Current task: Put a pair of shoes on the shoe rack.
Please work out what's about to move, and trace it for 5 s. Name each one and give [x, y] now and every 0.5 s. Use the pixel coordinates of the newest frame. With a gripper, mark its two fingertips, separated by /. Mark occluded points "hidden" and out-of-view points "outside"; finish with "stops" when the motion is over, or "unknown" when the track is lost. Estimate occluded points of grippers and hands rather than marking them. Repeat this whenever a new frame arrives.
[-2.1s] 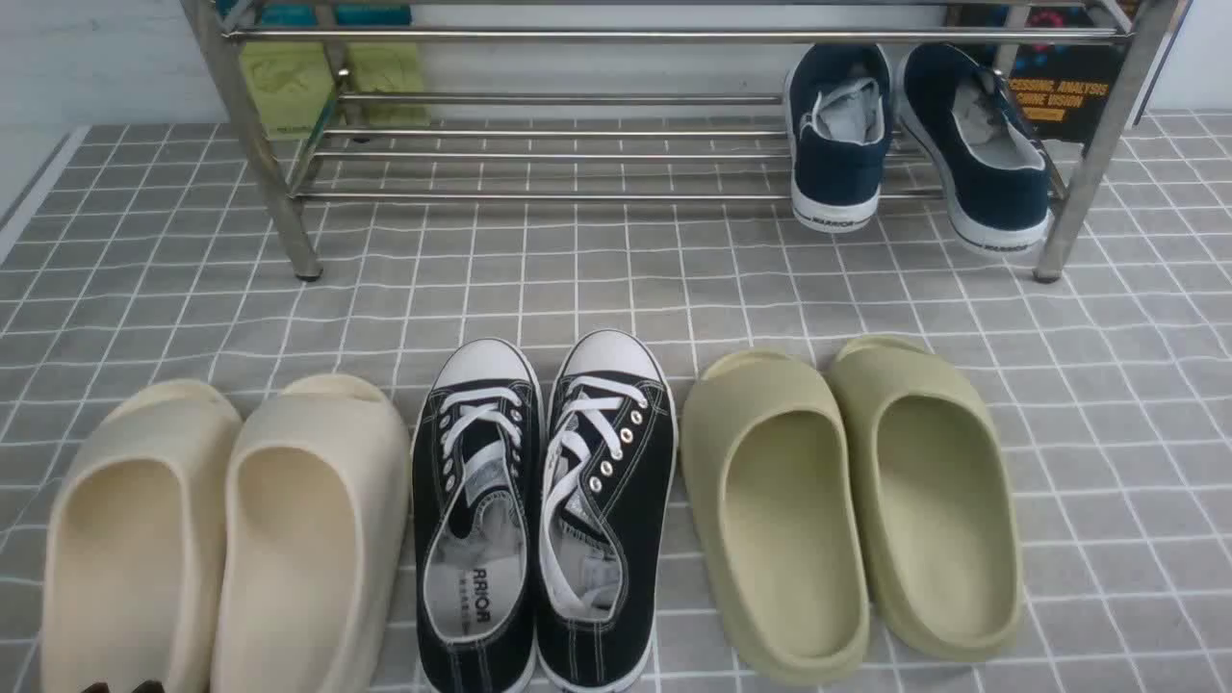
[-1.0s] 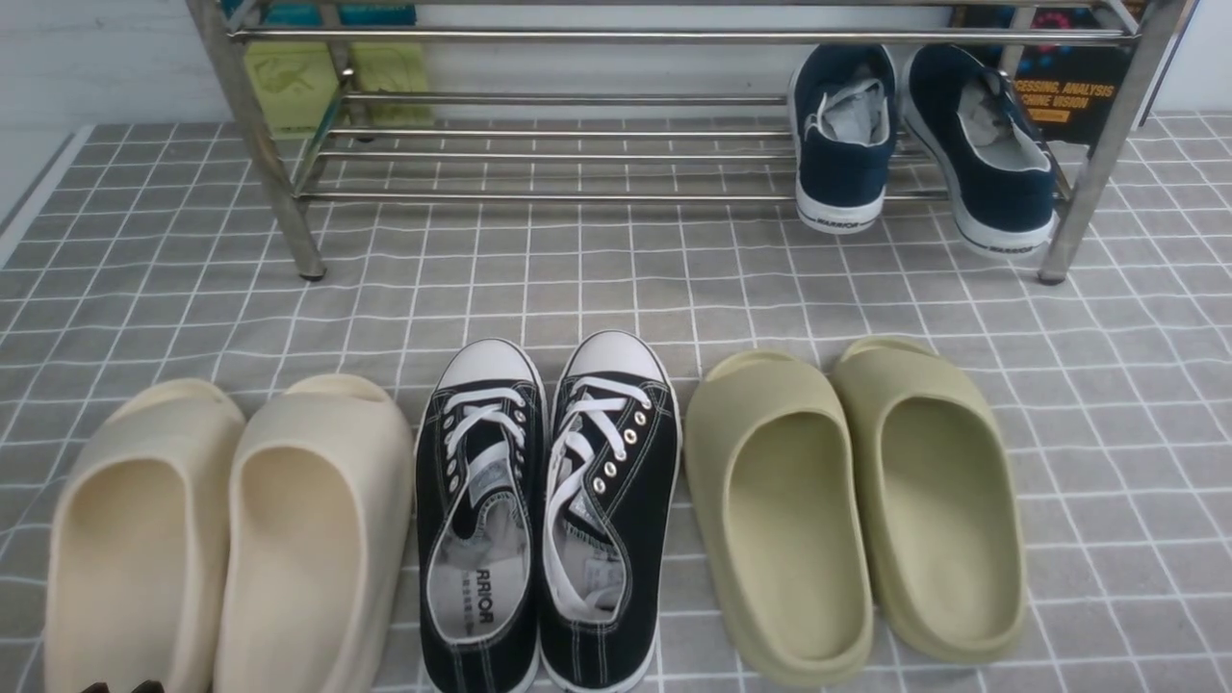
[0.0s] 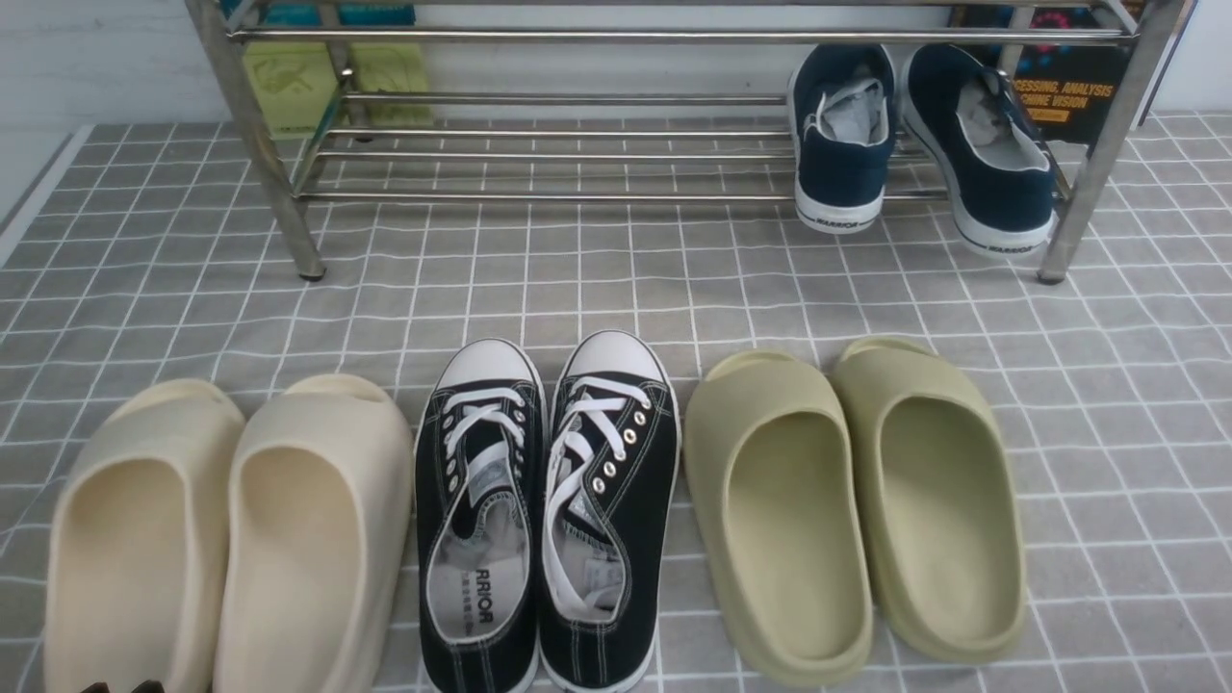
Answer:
black canvas sneaker: [481, 516] [481, 516] [481, 516] [481, 516] [481, 516] [481, 516] [481, 516] [504, 404] [541, 218] [491, 157] [487, 141]
robot's left gripper: outside outside outside outside [192, 460]/[192, 460] [448, 543]/[449, 543] [413, 557]/[476, 554] [458, 526]/[458, 526] [477, 211]/[477, 211] [459, 125]/[460, 125] [451, 111]/[463, 108]

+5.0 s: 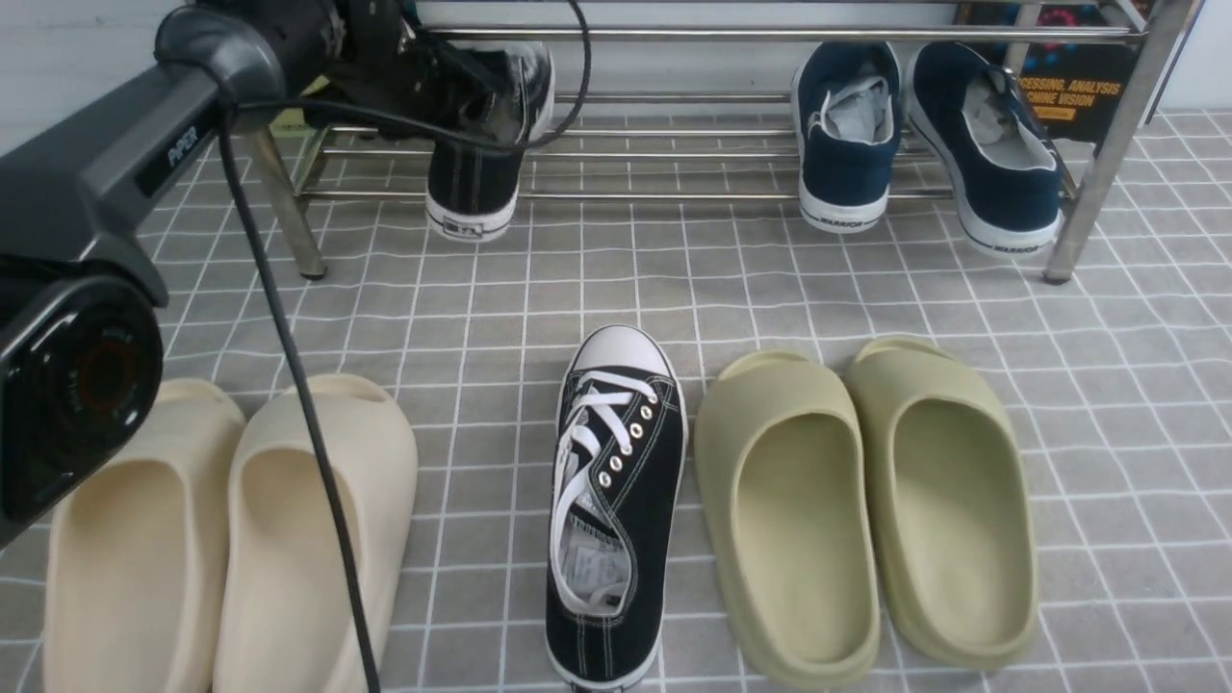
black canvas sneaker: [614, 506] [614, 506] [614, 506] [614, 506] [670, 289] [646, 215] [623, 142] [623, 156] stops
robot's left gripper: [451, 111]/[463, 108] [367, 98]/[430, 88] [552, 433]/[619, 438] [577, 527]/[592, 529] [625, 278]/[625, 278] [582, 157]/[582, 157] [595, 119]/[595, 119] [581, 108]/[619, 102] outside outside [199, 225]/[199, 225]

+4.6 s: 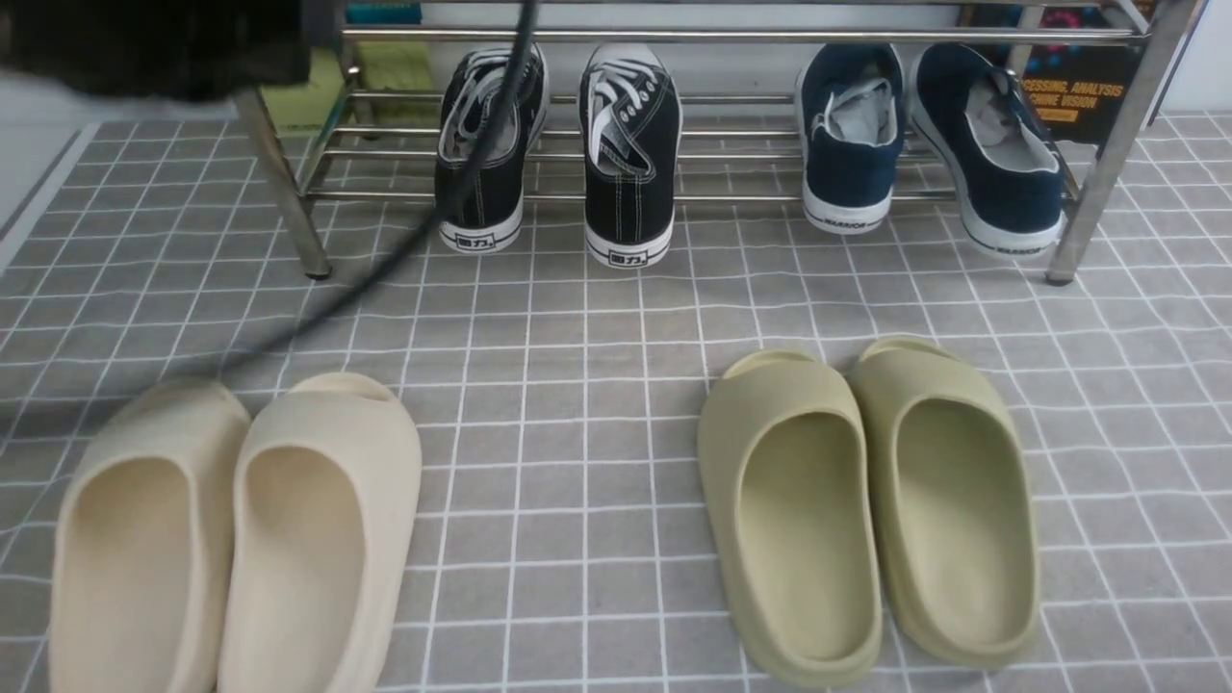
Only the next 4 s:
robot's left gripper: [314, 29]/[315, 29] [167, 295]/[168, 295] [250, 553]/[250, 553] [146, 665]/[146, 665] outside stops

